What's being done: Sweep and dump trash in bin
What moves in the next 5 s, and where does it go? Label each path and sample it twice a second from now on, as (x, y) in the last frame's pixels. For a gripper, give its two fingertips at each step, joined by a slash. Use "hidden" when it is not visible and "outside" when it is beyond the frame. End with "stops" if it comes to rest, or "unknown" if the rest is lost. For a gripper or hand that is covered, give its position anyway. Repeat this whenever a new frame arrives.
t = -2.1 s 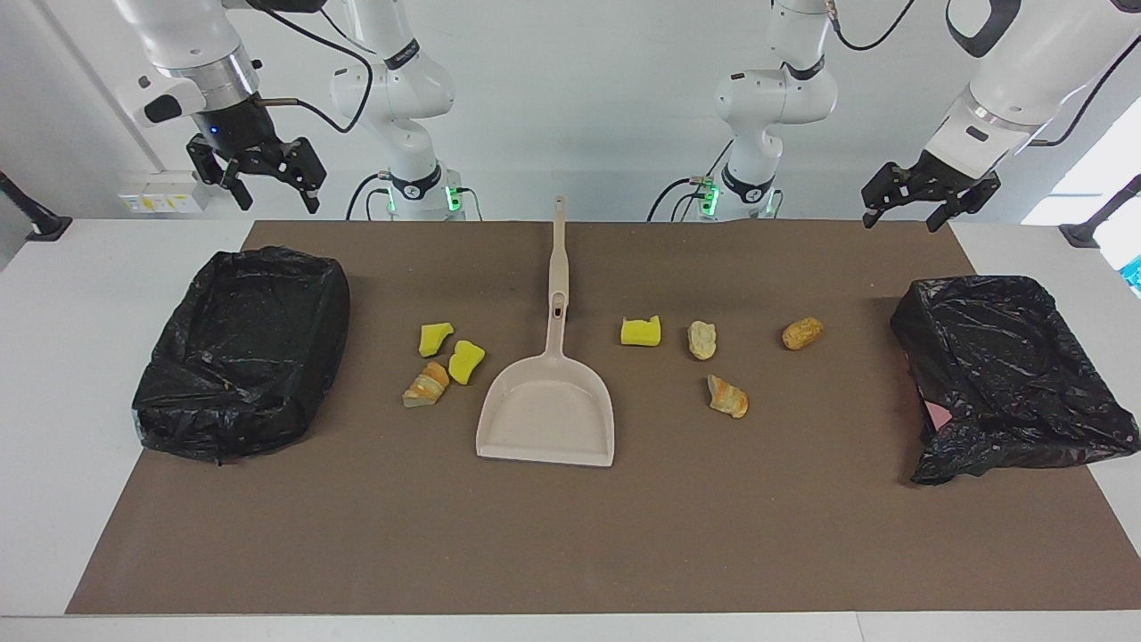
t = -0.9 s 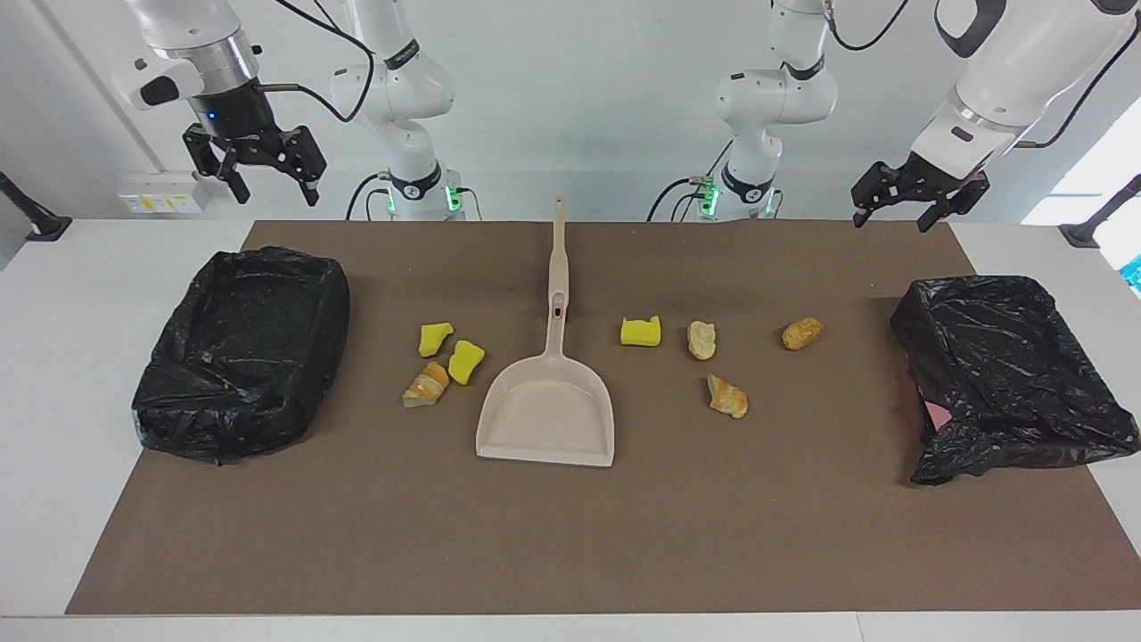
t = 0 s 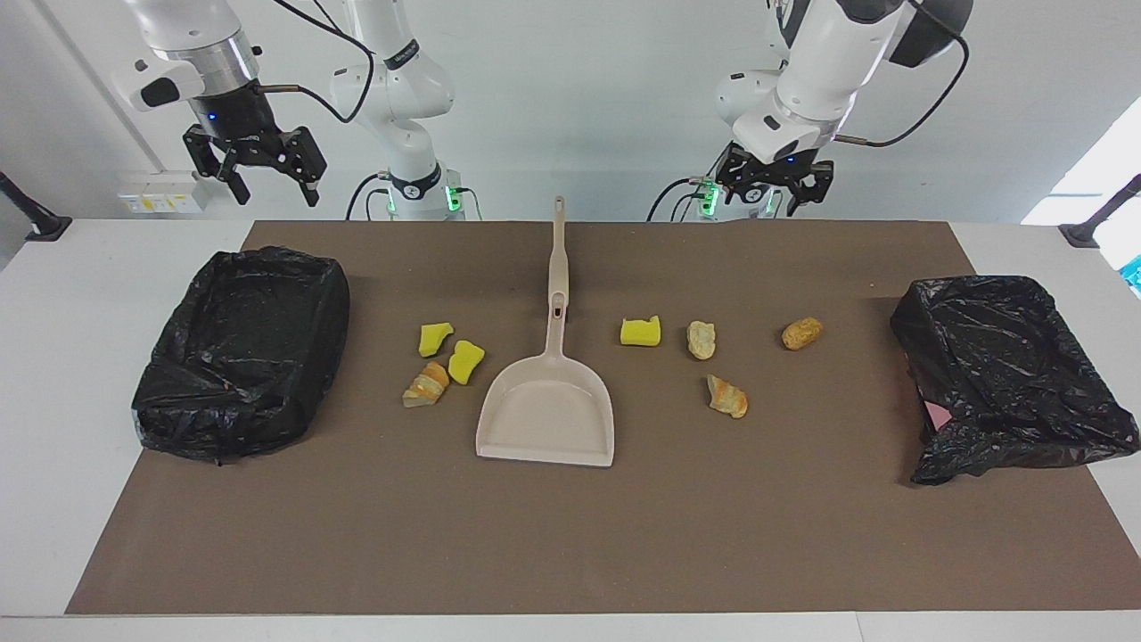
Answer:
beige hand brush with black bristles: (558, 260) (558, 260) (558, 260) (558, 260) (558, 260) (558, 260) (558, 260) (557, 261) (559, 265) (600, 266) (683, 277)
robot's left gripper: (733, 202)/(790, 212) (649, 199)/(701, 208) (597, 210)/(645, 217) (560, 226)/(604, 233) (550, 231)/(592, 239) (541, 223)/(582, 232) (544, 233)/(583, 239) (542, 237)/(577, 244) (556, 242)/(567, 244) (590, 234)/(602, 233) (655, 233)/(667, 230)
robot's right gripper: (248, 200)/(312, 203) (248, 201)/(311, 204) (248, 203)/(312, 205) (248, 203)/(311, 205) (248, 204)/(311, 206) (245, 204)/(310, 205) (245, 204)/(309, 205) (244, 204)/(308, 205) (243, 204)/(307, 205) (247, 204)/(312, 205) (377, 242)/(438, 244)

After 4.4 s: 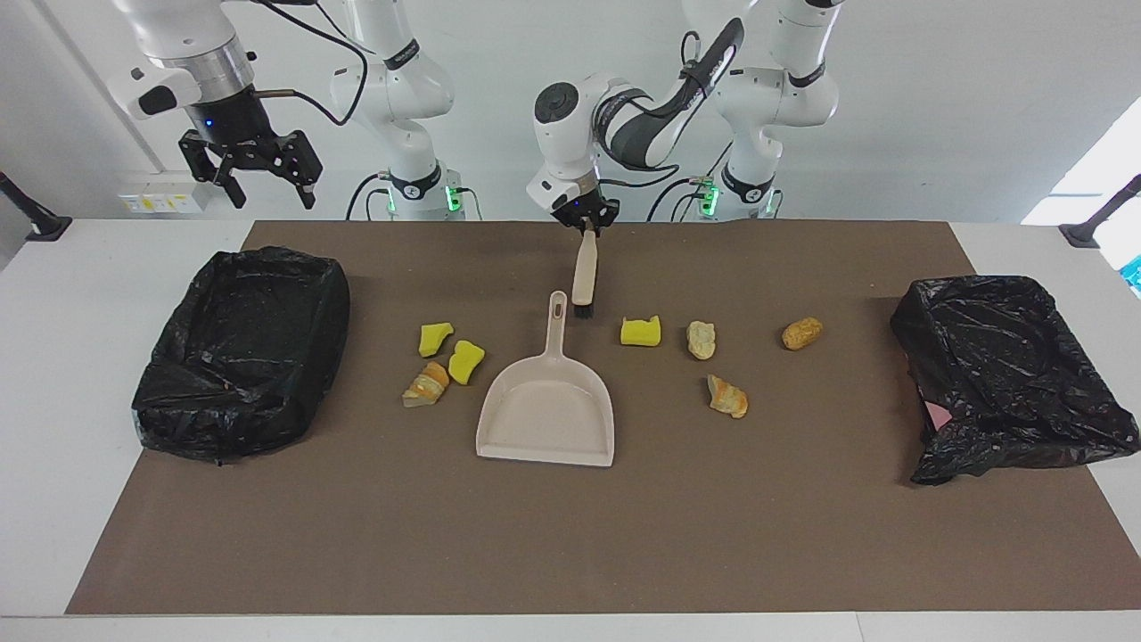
beige dustpan: (547, 398) (547, 398) (547, 398) (547, 398) (547, 398) (546, 398) (546, 396) (544, 368) (555, 328) (566, 325) (570, 326)
beige hand brush with black bristles: (585, 264) (668, 275) (752, 287) (802, 303) (838, 307) (828, 315) (789, 319) (745, 316) (712, 312) (696, 309) (658, 303)
yellow sponge piece: (640, 332) (640, 332) (640, 332) (640, 332) (640, 332) (640, 332) (640, 332) (640, 332) (638, 331) (630, 330) (576, 331)
pale bread piece: (702, 339) (702, 339) (702, 339) (702, 339) (702, 339) (702, 339) (702, 339) (696, 338) (673, 336) (658, 333) (616, 325)
golden brown bread roll: (802, 332) (802, 332) (802, 332) (802, 332) (802, 332) (796, 333) (759, 337) (723, 340) (694, 336) (678, 333) (637, 328)
robot's left gripper: (583, 235)/(594, 235) (644, 232)/(656, 228) (730, 249)/(744, 247) (801, 263)/(814, 263) (826, 275)/(838, 276) (810, 285)/(822, 286) (771, 290)/(783, 290) (728, 290)/(740, 290) (695, 283)/(707, 283) (682, 282)/(693, 283) (654, 278)/(666, 280)
robot's right gripper: (244, 204)/(308, 205) (345, 229)/(407, 230) (482, 303)/(535, 305) (510, 316)/(558, 318) (533, 326)/(579, 328) (538, 333)/(564, 335) (537, 335)/(553, 335) (492, 299)/(508, 292) (487, 292)/(496, 280) (501, 304)/(506, 292) (507, 309)/(511, 297)

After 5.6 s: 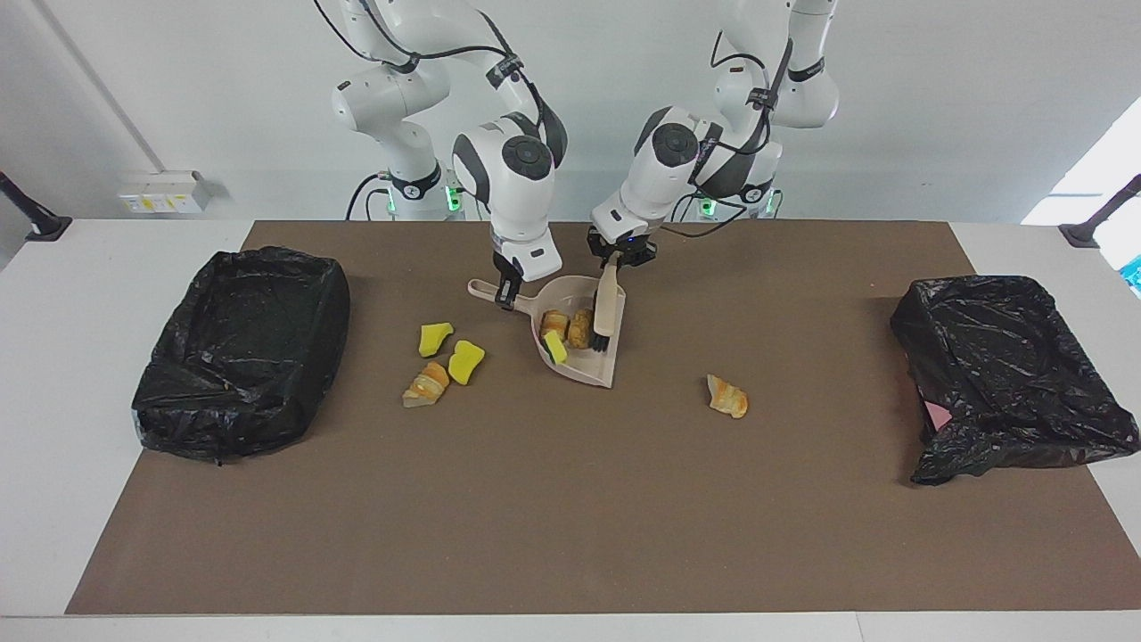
beige dustpan: (570, 326) (570, 326) (570, 326) (570, 326) (570, 326) (570, 326) (570, 326) (570, 326) (530, 319) (428, 307) (290, 303)
beige hand brush with black bristles: (606, 296) (673, 324) (737, 361) (757, 380) (737, 376) (666, 334) (614, 298) (649, 306) (666, 294) (638, 274) (608, 261)
yellow sponge piece: (554, 346) (574, 360) (574, 360) (574, 360) (574, 360) (574, 360) (574, 360) (574, 360) (526, 354) (410, 341) (263, 334)
pale bread piece: (554, 326) (554, 328) (554, 328) (554, 328) (554, 328) (554, 328) (553, 326) (553, 326) (509, 316) (405, 303) (268, 296)
golden brown bread roll: (579, 330) (579, 328) (579, 328) (579, 328) (579, 328) (579, 328) (578, 321) (581, 321) (541, 310) (441, 297) (307, 291)
croissant piece: (727, 396) (727, 396) (727, 396) (721, 393) (705, 383) (634, 340) (591, 295) (598, 299) (567, 291) (478, 281) (352, 280)
robot's left gripper: (602, 267)/(613, 270) (663, 293)/(676, 295) (741, 326)/(755, 329) (785, 364)/(799, 368) (746, 336)/(759, 341) (668, 292)/(680, 297) (616, 260)/(627, 264) (643, 266)/(655, 269) (657, 260)/(669, 259) (616, 242)/(628, 241) (591, 230)/(602, 230)
robot's right gripper: (508, 309)/(512, 297) (508, 309)/(512, 297) (508, 309)/(513, 297) (508, 309)/(513, 297) (508, 309)/(513, 297) (508, 309)/(513, 297) (508, 309)/(513, 297) (508, 308)/(513, 296) (467, 289)/(475, 276) (358, 261)/(371, 249) (201, 251)/(218, 240)

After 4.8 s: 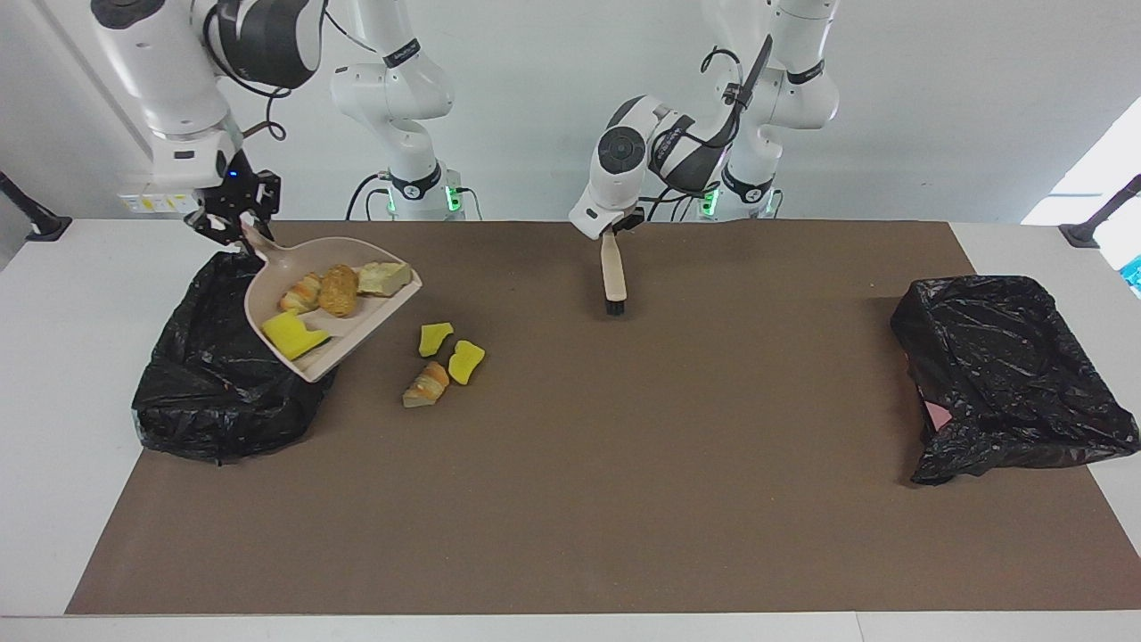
beige dustpan: (323, 301) (218, 308) (200, 307) (197, 299) (221, 255) (290, 261) (386, 299) (503, 363) (602, 410) (622, 439) (622, 439)
yellow sponge piece: (292, 333) (198, 337) (215, 343) (243, 337) (258, 377) (256, 388) stops
pale bread piece: (301, 294) (195, 299) (227, 314) (260, 323) (267, 329) stops
golden brown bread roll: (339, 291) (237, 292) (267, 318) (289, 329) stops
croissant piece: (383, 278) (281, 283) (295, 297) (307, 300) (308, 300) hidden (308, 300) stops
robot's left gripper: (599, 234)/(610, 233) (584, 235)/(602, 235) (601, 249)/(644, 245) (675, 272)/(726, 274) (781, 295)/(837, 300) (858, 281)/(915, 285) (873, 260)/(933, 262) (871, 254)/(932, 256) (867, 241)/(928, 243) (864, 242)/(925, 245) (859, 243)/(919, 246)
robot's right gripper: (250, 251)/(266, 240) (119, 258)/(136, 246) (108, 268)/(118, 254) (109, 267)/(115, 252) (140, 205)/(147, 190) (197, 205)/(208, 193) (323, 230)/(341, 223) (479, 293)/(496, 289) (589, 342)/(606, 342) (612, 370)/(631, 371) (586, 320)/(638, 319)

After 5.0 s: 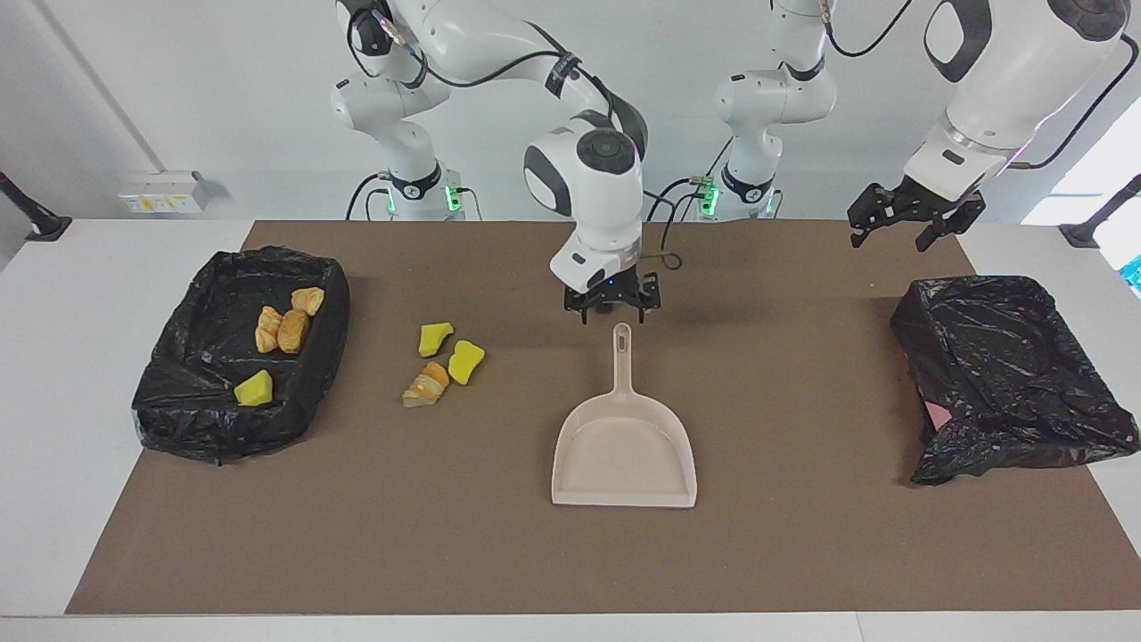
beige dustpan: (622, 439) (622, 439) (622, 439) (622, 439) (622, 439) (622, 439) (622, 440) (634, 443) (657, 444) (670, 424) (660, 392)
beige hand brush with black bristles: (599, 259) (599, 259) (599, 259) (599, 259) (599, 259) (593, 258) (591, 257) (551, 264) (484, 281) (407, 319) (402, 341)
robot's left gripper: (859, 243)/(919, 246) (832, 258)/(893, 264) (768, 300)/(825, 314) (690, 334)/(742, 353) (632, 345)/(681, 358) (597, 362)/(646, 365) (611, 374)/(635, 375) (627, 374)/(644, 377) (686, 372)/(703, 379) (729, 365)/(741, 377) (726, 353)/(733, 368)
robot's right gripper: (587, 323)/(638, 322) (569, 225)/(616, 222) (575, 223)/(617, 220) (571, 222)/(611, 221) (574, 221)/(611, 220) (586, 226)/(597, 226) (585, 227)/(596, 227) (567, 215)/(579, 215) (497, 234)/(510, 236) (390, 276)/(404, 277) (382, 299)/(395, 299)

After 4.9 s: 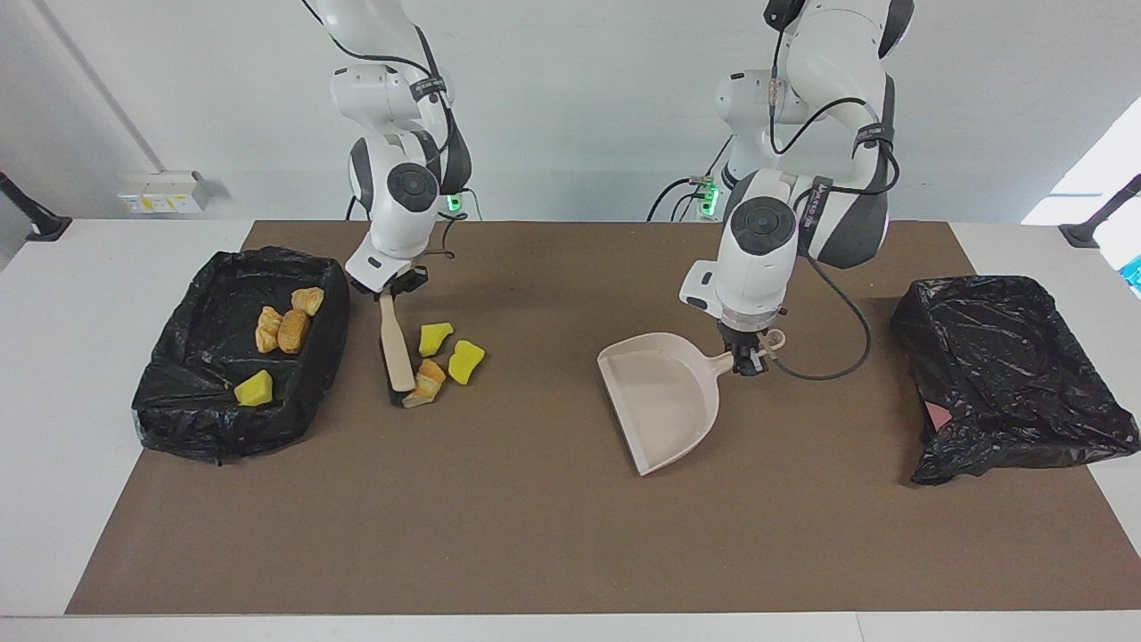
beige dustpan: (667, 396) (625, 371) (602, 366) (587, 364) (592, 368) (620, 375) (670, 376) (743, 373) (825, 367) (907, 351) (977, 334)
beige hand brush with black bristles: (394, 341) (443, 342) (506, 341) (516, 331) (466, 320) (471, 290) (532, 261) (564, 266) (569, 275) stops
yellow sponge piece: (435, 337) (460, 332) (515, 328) (542, 330) (553, 335) (580, 338) (630, 336) (704, 332) (783, 326) (861, 312) (925, 298)
yellow sponge piece: (465, 360) (488, 355) (549, 350) (575, 350) (581, 355) (607, 361) (656, 362) (729, 359) (810, 352) (891, 337) (960, 320)
striped bread piece: (426, 383) (470, 385) (534, 383) (561, 384) (566, 390) (590, 397) (639, 399) (712, 397) (795, 389) (877, 373) (950, 358)
robot's left gripper: (732, 356)/(739, 370) (688, 340)/(693, 353) (654, 329)/(660, 341) (646, 332)/(651, 344) (647, 337)/(651, 350) (690, 359)/(695, 372) (739, 356)/(744, 372) (818, 359)/(823, 375) (910, 353)/(917, 369) (991, 333)/(999, 349) (1065, 306)/(1076, 321)
robot's right gripper: (377, 298)/(390, 297) (432, 301)/(444, 300) (515, 295)/(527, 292) (536, 287)/(549, 284) (447, 274)/(461, 273) (455, 246)/(469, 246) (531, 218)/(543, 218) (564, 234)/(575, 234) (561, 239)/(578, 239) (540, 249)/(584, 250) (487, 255)/(535, 261)

